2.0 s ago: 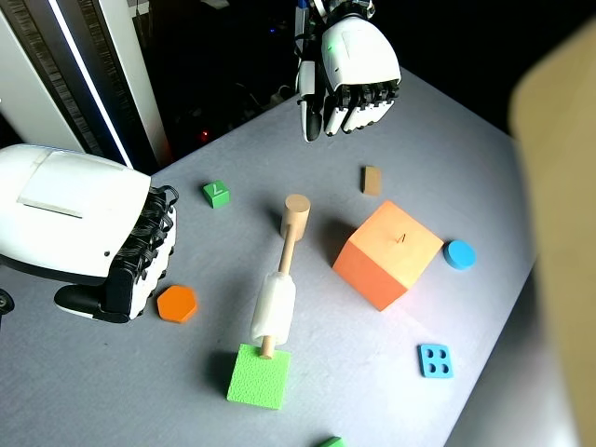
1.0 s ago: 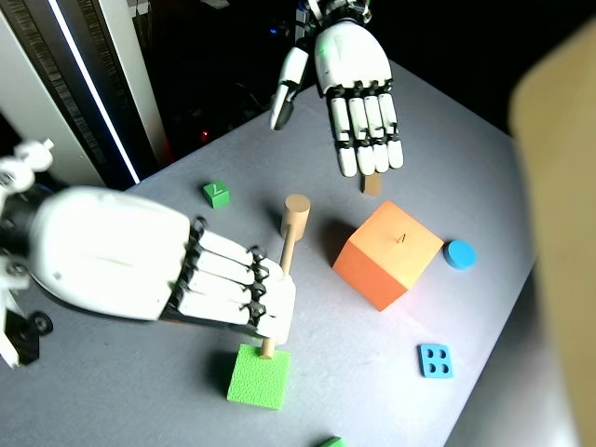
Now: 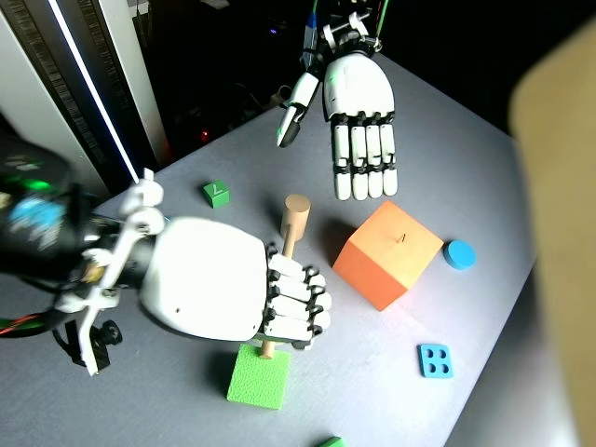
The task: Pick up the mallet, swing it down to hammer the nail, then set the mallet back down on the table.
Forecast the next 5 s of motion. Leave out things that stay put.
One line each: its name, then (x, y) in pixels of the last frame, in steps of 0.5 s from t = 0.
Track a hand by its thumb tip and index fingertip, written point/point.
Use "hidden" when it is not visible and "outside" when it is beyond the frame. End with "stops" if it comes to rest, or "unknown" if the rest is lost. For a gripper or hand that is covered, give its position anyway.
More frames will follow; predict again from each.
wooden mallet with white grip: (280, 278) (280, 278) (280, 278) (280, 278) (280, 278) (280, 278) (270, 277) (258, 276) (253, 276) (281, 281) (308, 287)
left robot hand: (244, 261)/(317, 284) (256, 277)/(312, 301) (264, 276)/(318, 297) (271, 275)/(325, 292) (273, 274)/(324, 289) (273, 273)/(316, 289) (267, 266)/(299, 284) (259, 258)/(280, 277) (259, 252)/(270, 273) (285, 254)/(300, 280) (312, 256)/(330, 287)
right robot hand: (281, 145)/(343, 197) (292, 159)/(355, 210) (300, 166)/(364, 216) (307, 174)/(373, 221) stops

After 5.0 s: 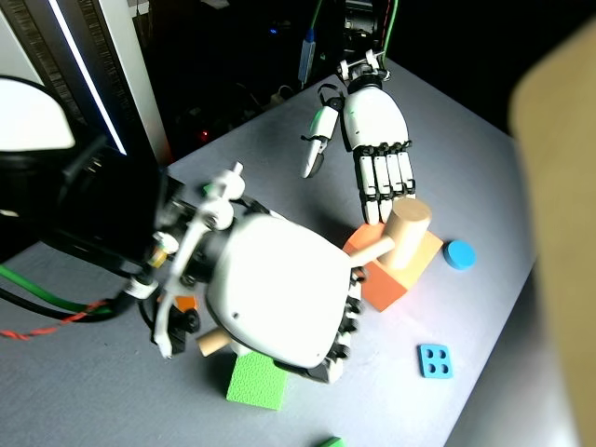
wooden mallet with white grip: (308, 287) (334, 268) (315, 267) (267, 276) (250, 273) (246, 266) (267, 261) (271, 261) (272, 265) (274, 270) (274, 270)
left robot hand: (312, 256)/(330, 287) (338, 242)/(355, 268) (319, 241)/(337, 266) (270, 248)/(289, 276) (256, 246)/(271, 271) (255, 242)/(268, 263) (273, 238)/(288, 256) (277, 237)/(294, 255) (276, 235)/(311, 252) (276, 233)/(330, 249) (222, 216)/(292, 241)
right robot hand: (306, 176)/(372, 223) (306, 176)/(372, 223) (307, 176)/(373, 223) (307, 177)/(373, 223) (311, 175)/(377, 222) (311, 167)/(376, 217) (292, 140)/(352, 199) (286, 133)/(344, 193) (286, 132)/(343, 192) (287, 131)/(344, 191) (284, 131)/(335, 192)

